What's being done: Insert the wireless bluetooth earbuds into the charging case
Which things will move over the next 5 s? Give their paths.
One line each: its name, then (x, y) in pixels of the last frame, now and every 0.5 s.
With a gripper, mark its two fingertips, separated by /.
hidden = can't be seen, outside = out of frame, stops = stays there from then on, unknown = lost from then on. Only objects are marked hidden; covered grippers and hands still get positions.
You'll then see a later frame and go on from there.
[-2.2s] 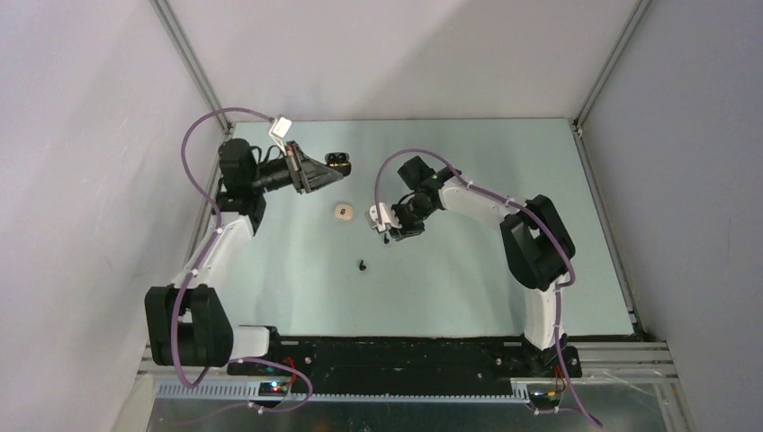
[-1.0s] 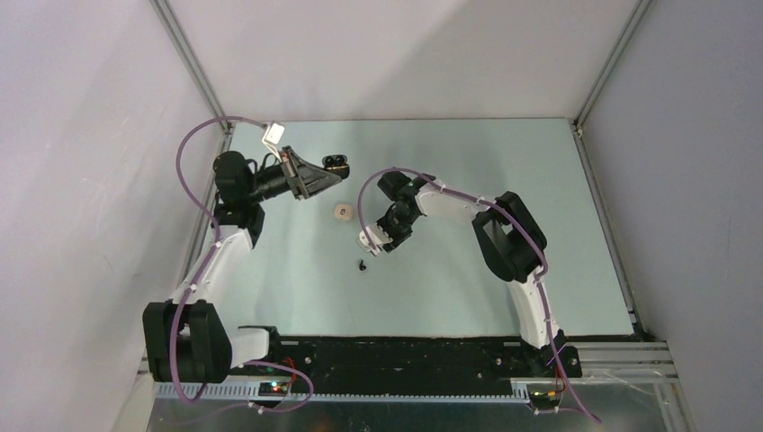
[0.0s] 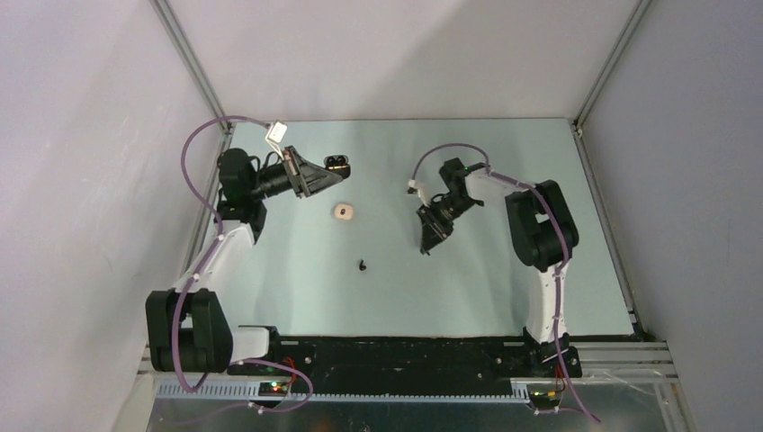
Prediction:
black charging case: (337, 165) (337, 161) (337, 161) (337, 162) (336, 163) (336, 164) (336, 165) (351, 164) (371, 164) (383, 166) (383, 168)
black earbud: (426, 252) (426, 253) (426, 254) (426, 254) (426, 254) (425, 253) (425, 254) (422, 225) (418, 186) (405, 161) (394, 153)
robot's left gripper: (339, 175)/(341, 176) (339, 169)/(341, 170) (339, 171)/(340, 172) (339, 172)/(340, 174) (338, 173)/(340, 174) (339, 175)/(340, 176) (339, 175)/(340, 176) (339, 175)/(340, 176) (365, 173)/(366, 174) (385, 178)/(385, 181) (382, 176)/(383, 180)
robot's right gripper: (421, 251)/(422, 250) (425, 254)/(430, 251) (435, 243)/(439, 239) (424, 250)/(421, 242) (427, 255)/(423, 248) (423, 252)/(420, 245) (425, 256)/(422, 250) (422, 255)/(421, 252) (419, 191)/(420, 187) (403, 159)/(404, 155) (391, 153)/(393, 149)

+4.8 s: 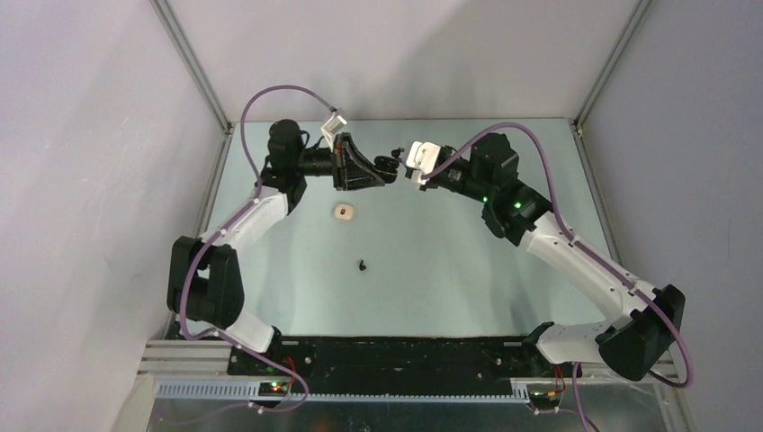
black earbud: (397, 153) (391, 153) (385, 163) (384, 165) (382, 166) (381, 167) (381, 168) (382, 172) (386, 178) stops
robot's right gripper: (396, 155)/(397, 151) (390, 155)/(391, 151) (388, 165)/(389, 161) (386, 163)/(388, 159) (387, 163)/(388, 159) (386, 167)/(387, 163) (386, 171)/(387, 163) (390, 186)/(395, 162) (391, 152)/(398, 133) (385, 174)/(389, 161) (384, 174)/(387, 165)

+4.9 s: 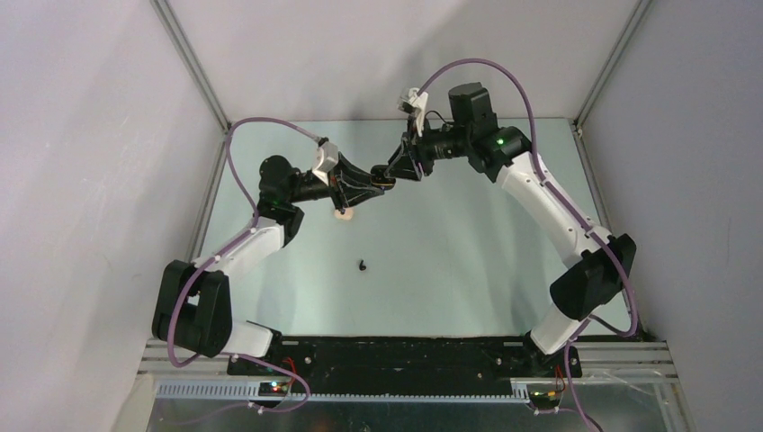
black charging case: (383, 177) (384, 179) (385, 186) (413, 193) (439, 196) (444, 190) stops
black earbud: (386, 180) (387, 182) (389, 190) (417, 197) (442, 200) (447, 196) stops
robot's left gripper: (383, 183)/(384, 190) (385, 186)/(385, 192) (383, 181)/(386, 198) (352, 196)/(362, 217) (341, 247)/(351, 251) (351, 265)/(362, 268) (361, 262)/(372, 266) (359, 265)/(369, 269) (361, 266)/(364, 268) (354, 261)/(356, 263) (350, 277)/(353, 278)
robot's right gripper: (384, 174)/(387, 164) (385, 171)/(385, 169) (387, 177)/(387, 175) (411, 184)/(412, 182) (444, 186)/(445, 184) (449, 181)/(450, 179) stops

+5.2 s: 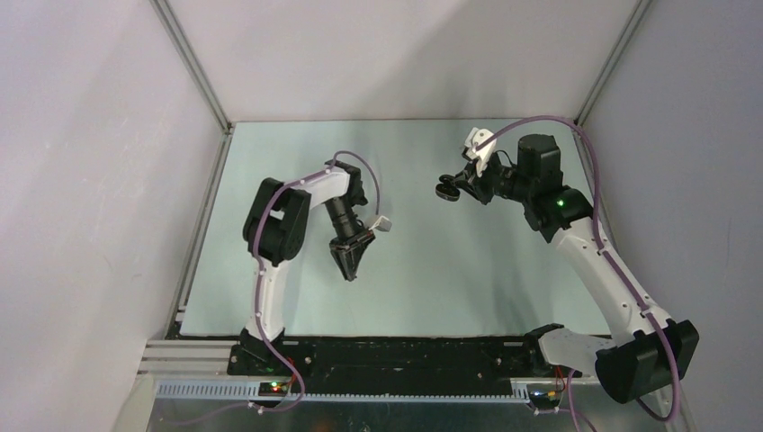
black charging case: (448, 189) (445, 187) (442, 186) (439, 187) (440, 188) (439, 189) (437, 188) (436, 188) (434, 190) (433, 192) (406, 193)
black earbud: (452, 195) (449, 193) (445, 192) (442, 193) (443, 194) (443, 195) (441, 194) (439, 194) (438, 196) (436, 198) hidden
black earbud: hidden hidden (360, 258) (360, 258) (360, 258) (360, 258) (361, 258) (362, 256) (360, 250) (359, 243) (352, 220)
robot's left gripper: (350, 279)/(353, 279) (356, 266)/(359, 266) (363, 232)/(370, 236) (351, 232)/(360, 241) (356, 240)/(366, 244) (355, 248)/(366, 252) (352, 253)/(365, 256) (356, 261)/(364, 264) (361, 262)/(363, 262) (355, 243)/(357, 244) (345, 201)/(347, 202)
robot's right gripper: (454, 179)/(455, 177) (453, 175)/(454, 174) (449, 175)/(450, 173) (445, 179)/(446, 177) (445, 181)/(446, 179) (444, 180)/(445, 178) (442, 178)/(443, 176) (442, 178)/(443, 177) (442, 178)/(443, 177) (439, 182)/(440, 181) (409, 182)/(410, 180)

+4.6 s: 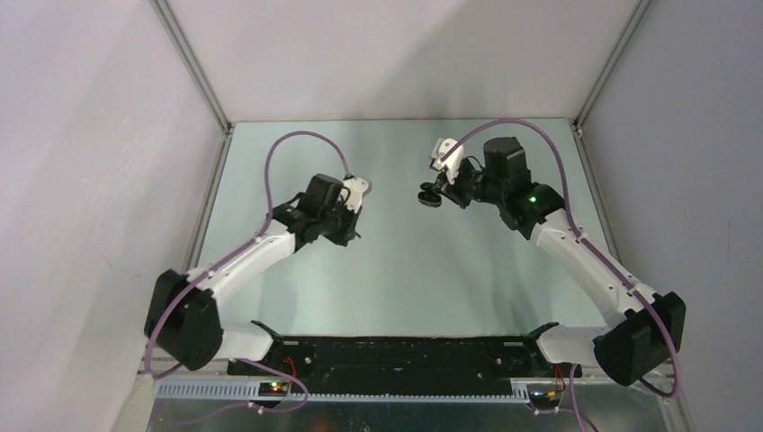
black charging case: (429, 195) (399, 193) (374, 191) hidden hidden hidden (438, 197) (442, 196) (444, 196) stops
black earbud: (433, 200) hidden hidden hidden hidden hidden (441, 203) (445, 202) (448, 202) stops
black earbud: (356, 235) (351, 215) (345, 198) (335, 199) (328, 218) (328, 232) (328, 246) (328, 249) (328, 249) (328, 249) hidden
robot's left gripper: (352, 234)/(354, 235) (344, 196)/(346, 197) (342, 199)/(344, 199) (330, 192)/(332, 192) (315, 248)/(317, 248) (311, 262)/(313, 262) (326, 233)/(346, 238) (322, 220)/(345, 222) (325, 240)/(342, 239) (325, 252)/(331, 252) (334, 255)/(334, 255)
robot's right gripper: (433, 186)/(434, 185) (401, 179)/(402, 177) (375, 179)/(376, 177) (378, 183)/(379, 182) (422, 177)/(423, 175) (441, 187)/(442, 185) (443, 190)/(445, 188) (448, 189)/(449, 187) (449, 188)/(450, 186) stops

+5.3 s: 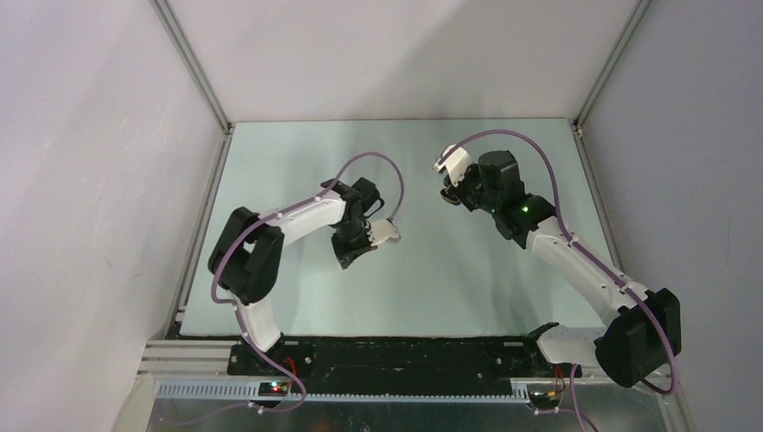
black earbud: hidden hidden (342, 253) (342, 253) (344, 254) (345, 254) (347, 255) (348, 255) (348, 255) (345, 261) (335, 274)
robot's left gripper: (345, 265)/(345, 265) (338, 257)/(336, 263) (351, 216)/(353, 238) (315, 240)/(333, 242) (330, 253)/(345, 251) (339, 252)/(350, 251) (337, 250)/(353, 249) (342, 252)/(349, 252) (342, 257)/(352, 257) (351, 258)/(351, 258) (338, 276)/(338, 276)
robot's right gripper: (456, 185)/(457, 184) (459, 187)/(460, 185) (461, 187)/(463, 185) (460, 189)/(461, 188) (457, 193)/(459, 192) (458, 194)/(459, 192) (456, 195)/(457, 194) (456, 195)/(457, 194) (455, 196)/(456, 195) stops

